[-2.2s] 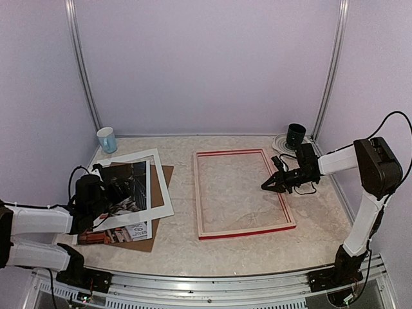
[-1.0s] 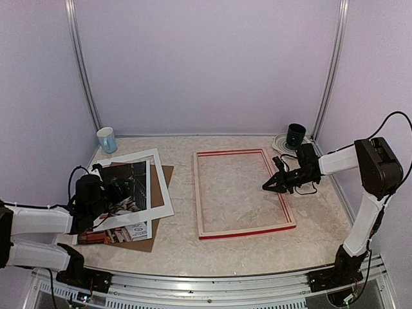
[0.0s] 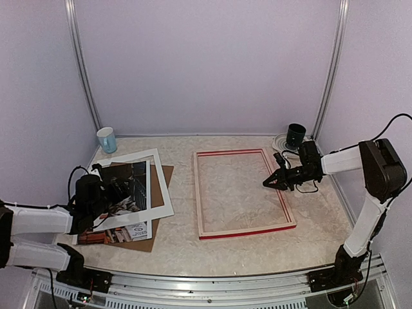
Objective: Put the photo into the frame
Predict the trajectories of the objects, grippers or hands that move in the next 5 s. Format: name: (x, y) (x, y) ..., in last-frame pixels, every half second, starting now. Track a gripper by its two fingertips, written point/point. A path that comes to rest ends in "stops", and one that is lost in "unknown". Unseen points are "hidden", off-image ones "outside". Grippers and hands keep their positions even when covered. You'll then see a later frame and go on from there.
robot's right gripper: (264, 184)/(265, 184) (264, 182)/(265, 182) (265, 182)/(265, 182) (266, 182)/(266, 183) (265, 181)/(268, 184) (266, 185)/(272, 189) (272, 183)/(281, 188) (275, 181)/(285, 184) (271, 184)/(282, 187) (267, 185)/(278, 187) (266, 185)/(278, 186)

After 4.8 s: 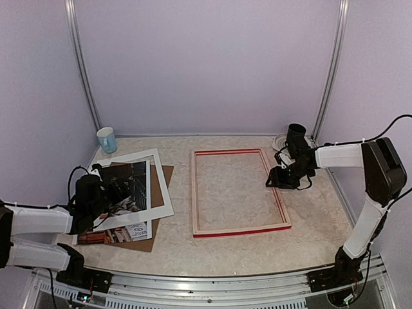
robot's left gripper: (112, 191)/(130, 181) (112, 191)/(130, 181) (112, 191)/(130, 181) (112, 191)/(130, 181) (112, 191)/(130, 181) (113, 191)/(130, 181) (113, 191)/(131, 181) (116, 192)/(134, 183) (145, 187)/(165, 182) (180, 192)/(197, 186) (195, 192)/(211, 185)

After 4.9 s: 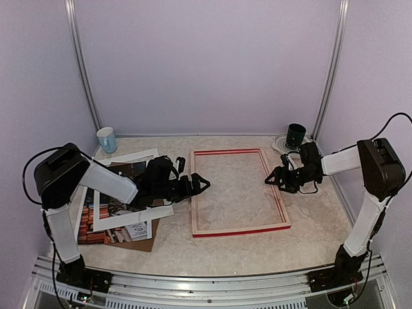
red wooden picture frame: (235, 190) (234, 189) (234, 189) (234, 186) (235, 183) (236, 180) (236, 178) (234, 184) (232, 189) stops
clear plastic sheet: (235, 190) (233, 189) (233, 189) (234, 186) (234, 183) (235, 180) (235, 178) (233, 184) (231, 189) stops
robot's left gripper: (193, 192)/(209, 185) (194, 192)/(212, 185) (185, 191)/(206, 184) (189, 195)/(209, 189) (191, 190)/(209, 183) (193, 176)/(209, 168) (192, 173)/(208, 165) (190, 185)/(206, 177) (187, 193)/(203, 185) stops
robot's right gripper: (266, 182)/(277, 188) (265, 181)/(276, 187) (264, 181)/(275, 188) (262, 181)/(274, 187) (262, 180)/(273, 185) (262, 180)/(273, 184) (261, 180)/(273, 184) (261, 182)/(273, 185) (261, 185)/(272, 188) (265, 194)/(279, 198) (271, 199)/(285, 203)

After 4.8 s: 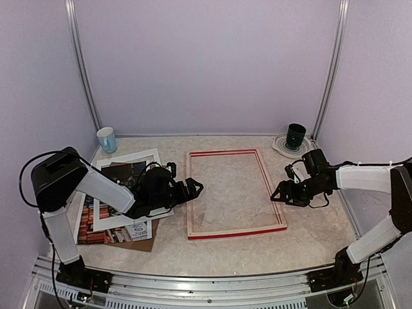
robot's right gripper: (271, 199)/(285, 202) (269, 207)/(283, 211) (269, 208)/(282, 212) (267, 209)/(280, 213) (266, 209)/(279, 214) (264, 205)/(274, 212) (264, 212)/(274, 221) (264, 209)/(272, 221) (260, 207)/(269, 219) (255, 206)/(266, 217) (255, 208)/(261, 214)

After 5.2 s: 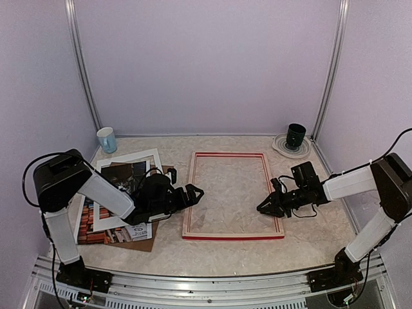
red wooden picture frame: (231, 193) (231, 194) (236, 194) (239, 191) stops
clear plastic sheet: (230, 192) (231, 190) (237, 184) (243, 176) (247, 169) (251, 157) (244, 145) (236, 135) (230, 144) (234, 162) (236, 174)
robot's left gripper: (186, 201)/(203, 193) (184, 198)/(201, 189) (183, 194)/(201, 185) (184, 197)/(202, 188) (182, 199)/(201, 189) (181, 198)/(200, 189) (172, 187)/(190, 177) (177, 197)/(194, 187) (183, 206)/(199, 197) (177, 201)/(192, 192) (172, 196)/(186, 187)
robot's right gripper: (257, 209)/(259, 211) (259, 207)/(259, 207) (267, 190)/(267, 190) (270, 171)/(270, 171) (274, 167)/(274, 167) (276, 153)/(276, 153) (271, 127)/(271, 127) (268, 115)/(268, 115) (255, 124)/(255, 124) (262, 153)/(262, 153) (263, 178)/(263, 178)

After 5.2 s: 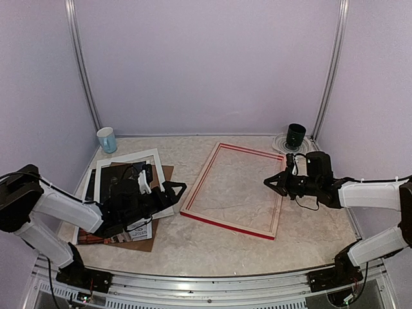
robot's left gripper: (171, 194)/(185, 186) (171, 196)/(186, 188) (172, 199)/(187, 191) (173, 201)/(189, 193) (174, 202)/(189, 194) (176, 201)/(191, 193) (175, 200)/(191, 193) (176, 201)/(191, 193) (175, 203)/(190, 195) stops
robot's right gripper: (265, 182)/(265, 182) (272, 178)/(272, 178) (266, 185)/(266, 185) (267, 184)/(267, 184) (268, 179)/(268, 179) (268, 181)/(269, 185) (268, 188)/(270, 196) (269, 189)/(272, 198) (268, 181)/(271, 191) (265, 179)/(267, 185) (264, 183)/(264, 184)

